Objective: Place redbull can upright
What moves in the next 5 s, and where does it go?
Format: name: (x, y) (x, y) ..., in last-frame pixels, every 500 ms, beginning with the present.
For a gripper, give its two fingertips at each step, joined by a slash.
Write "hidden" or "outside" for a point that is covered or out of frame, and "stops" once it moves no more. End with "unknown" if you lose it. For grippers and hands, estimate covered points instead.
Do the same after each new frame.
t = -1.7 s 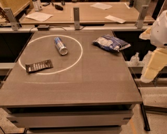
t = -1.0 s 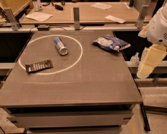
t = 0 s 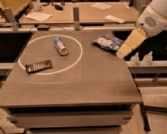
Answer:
robot gripper with yellow fingers: (119, 56)/(140, 35) (112, 53)/(139, 39) (109, 51)/(139, 42) (102, 50)/(135, 43) (87, 47)/(124, 45) (76, 47)/(114, 43) (68, 45)/(106, 40) (61, 42)/(98, 38) (56, 42)/(91, 37) (52, 43)/(86, 37) (47, 44)/(80, 37)

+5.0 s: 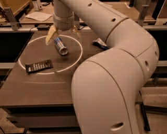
blue and silver Red Bull can: (61, 46) (61, 46) (61, 46) (61, 46) (61, 46) (61, 46) (61, 46) (61, 46) (61, 45) (59, 42) (59, 41)
robot gripper with yellow fingers: (47, 44)/(80, 37) (46, 45)/(78, 37) (44, 46)/(77, 38) (43, 47)/(75, 41) (41, 49)/(74, 42) (43, 50)/(74, 42) (50, 50)/(72, 45) (57, 50)/(70, 46) (58, 51)/(68, 46) (56, 48)/(67, 43) (55, 47)/(66, 42)

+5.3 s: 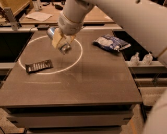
blue and silver Red Bull can: (59, 41) (67, 42) (73, 41) (74, 42) (77, 43) (80, 44) (83, 45) (83, 46) (84, 46) (87, 50) (90, 56)
robot gripper with yellow fingers: (55, 46)/(65, 42) (63, 48)/(72, 44) (69, 47)/(77, 43) (70, 49)/(78, 43) (74, 50)/(81, 44) (77, 51)/(84, 45) (81, 52)/(87, 45) (81, 53)/(87, 46) (82, 54)/(87, 46) (85, 59)/(90, 51) (88, 65)/(93, 55)

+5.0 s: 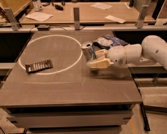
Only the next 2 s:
blue and silver Red Bull can: (90, 56) (93, 58) (95, 60) (96, 61) (97, 61)
robot gripper with yellow fingers: (88, 65)/(93, 55) (90, 67)/(94, 58) (91, 69)/(96, 60) (91, 70)/(96, 60) (92, 72)/(97, 60)

